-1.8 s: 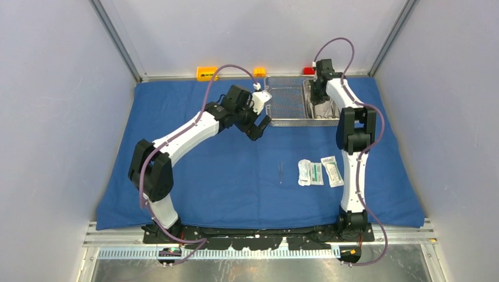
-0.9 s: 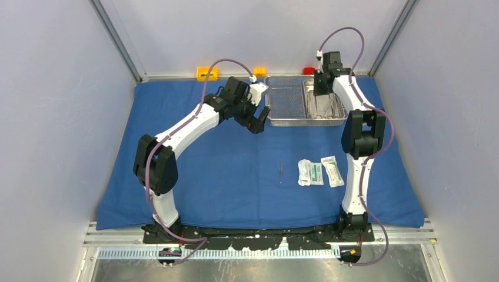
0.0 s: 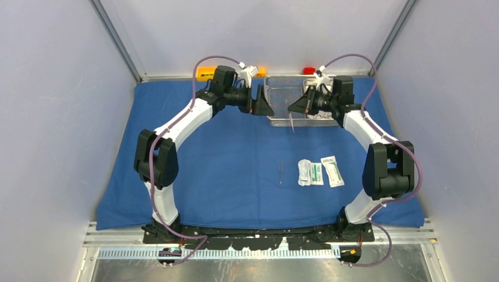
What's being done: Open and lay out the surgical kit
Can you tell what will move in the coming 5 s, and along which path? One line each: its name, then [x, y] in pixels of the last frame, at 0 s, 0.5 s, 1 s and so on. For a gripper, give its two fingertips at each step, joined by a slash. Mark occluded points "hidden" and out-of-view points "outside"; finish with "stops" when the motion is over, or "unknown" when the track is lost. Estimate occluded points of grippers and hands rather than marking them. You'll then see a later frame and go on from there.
steel tweezers: [292, 119] [280, 126] [277, 135] [277, 142] [277, 150] [278, 155] [278, 158] [279, 159] [279, 158] [270, 146] [258, 120]
robot's left gripper: [262, 111]/[273, 113] [267, 114]/[275, 114] [267, 119]/[272, 122] [267, 122]/[270, 127] [268, 130]/[268, 135] [262, 131]/[265, 138] [263, 143]/[263, 153] [268, 148]/[268, 155] [269, 153]/[269, 153] [261, 142]/[261, 143] [249, 122]/[249, 122]
robot's right gripper: [289, 108]/[289, 108] [279, 118]/[279, 118] [274, 126]/[274, 126] [272, 133]/[272, 133] [272, 144]/[272, 144] [273, 149]/[273, 149] [273, 154]/[273, 153] [273, 155]/[273, 155] [273, 154]/[273, 154] [277, 140]/[283, 135] [279, 105]/[287, 110]

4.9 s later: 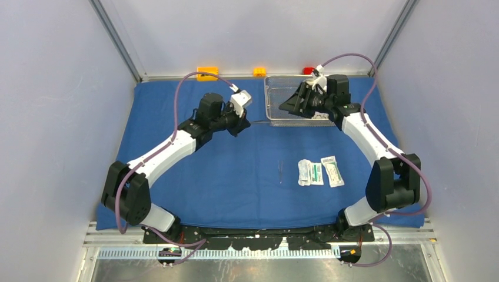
steel tweezers: [257, 122] [263, 103] [264, 105] [264, 107] [266, 110] [268, 118] [269, 122] [269, 123] [269, 124] [268, 124] [263, 143]
robot's left gripper: [249, 124]/[250, 124] [255, 107]/[255, 107] [258, 109]/[258, 109] [257, 116]/[257, 116] [253, 114]/[264, 125] [262, 110]/[272, 121] [266, 121]/[273, 128] [270, 122]/[275, 126] [272, 120]/[276, 123] [273, 123]/[274, 124] [262, 142]/[263, 143]
robot's right gripper: [280, 108]/[289, 112] [273, 99]/[276, 108] [269, 99]/[271, 107] [269, 101]/[269, 102] [273, 102]/[273, 102] [272, 110]/[272, 110] [272, 113]/[272, 113] [273, 113]/[273, 113] [274, 114]/[274, 114] [273, 114]/[274, 115] [291, 105]/[298, 110]

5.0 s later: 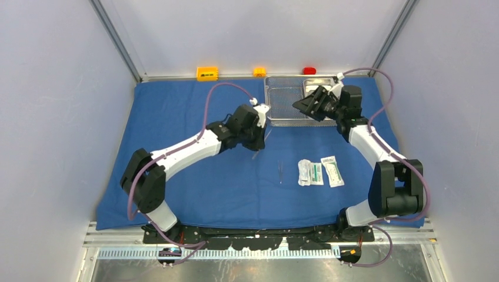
steel tweezers: [262, 145] [258, 159] [255, 165] [253, 167] stops
robot's left gripper: [263, 145]/[264, 146] [261, 157]/[262, 157] [256, 167]/[257, 167] [255, 166]/[256, 166] [254, 168]/[255, 168] [254, 168]/[255, 168] [253, 168]/[256, 168] [253, 169]/[256, 168] [252, 169]/[257, 168] [251, 169]/[257, 169] [248, 162]/[261, 162]
robot's right gripper: [293, 105]/[300, 110] [312, 104]/[320, 108] [313, 108]/[321, 113] [313, 109]/[321, 113] [313, 110]/[322, 114] [314, 110]/[322, 115] [315, 110]/[323, 115] [316, 110]/[324, 114] [316, 111]/[324, 115] [317, 111]/[325, 115] [324, 105]/[334, 109]

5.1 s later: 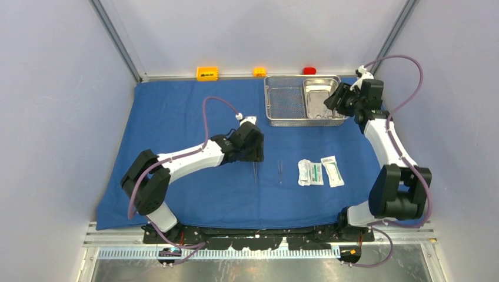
slim steel scalpel handle: [309, 107] [309, 107] [309, 107] [309, 107] [309, 107] [309, 107] [311, 103] [310, 90] [289, 112] [282, 119] [280, 120]
robot's left gripper: [248, 156]/[262, 156] [238, 113]/[259, 119] [240, 105]/[259, 118] [243, 108]/[260, 121] [243, 108]/[260, 121] [241, 108]/[258, 120] [238, 105]/[256, 116] [238, 94]/[257, 96] [256, 97]/[269, 92] [264, 103]/[274, 97] [270, 108]/[275, 104]
robot's right gripper: [326, 102]/[336, 106] [326, 96]/[336, 97] [316, 92]/[326, 92] [304, 95]/[312, 95] [304, 98]/[310, 97] [306, 97]/[308, 97] [309, 97]/[310, 97] [311, 78]/[312, 78] [282, 103]/[283, 103] [274, 109]/[275, 108] [272, 110]/[273, 109]

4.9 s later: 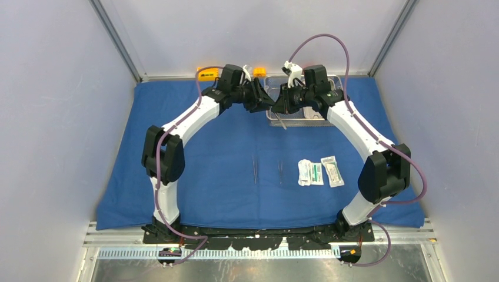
slim steel scalpel handle: [280, 120] [278, 121] [276, 121] [273, 117] [271, 116] [271, 117] [272, 112] [271, 111] [268, 113] [266, 114] hidden
robot's left gripper: [270, 108]/[275, 104] [274, 106]/[275, 105] [273, 107]/[274, 106] [272, 106]/[272, 106] [273, 101]/[273, 101] [270, 99]/[270, 99] [256, 96]/[265, 92] [254, 107]/[265, 100] [260, 112]/[269, 104] [264, 111]/[270, 106] [267, 109]/[269, 107]
robot's right gripper: [272, 110]/[273, 109] [271, 111]/[272, 111] [271, 115]/[275, 113] [270, 128]/[277, 125] [270, 130]/[272, 129] [271, 127]/[271, 127] [273, 124]/[273, 124] [276, 122]/[276, 122] [274, 120]/[274, 120] [273, 122]/[273, 122] [271, 124]/[271, 124]

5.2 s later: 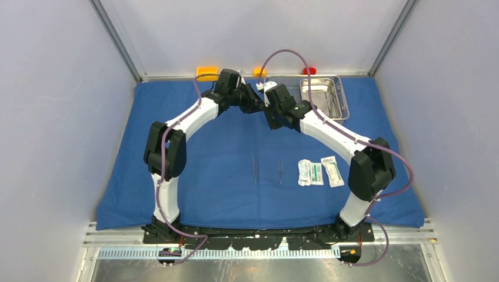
slim steel scalpel handle: hidden hidden hidden [271, 116] [271, 116] [271, 117] [273, 118] [274, 119] [274, 119] [274, 119] [271, 135]
robot's left gripper: [268, 108]/[269, 107] [267, 110]/[269, 109] [271, 105]/[272, 105] [273, 104]/[273, 104] [273, 104]/[274, 103] [266, 107]/[272, 104] [269, 102]/[277, 99] [272, 107]/[277, 105] [275, 106]/[278, 105] [276, 107]/[277, 107] [269, 113]/[270, 113]

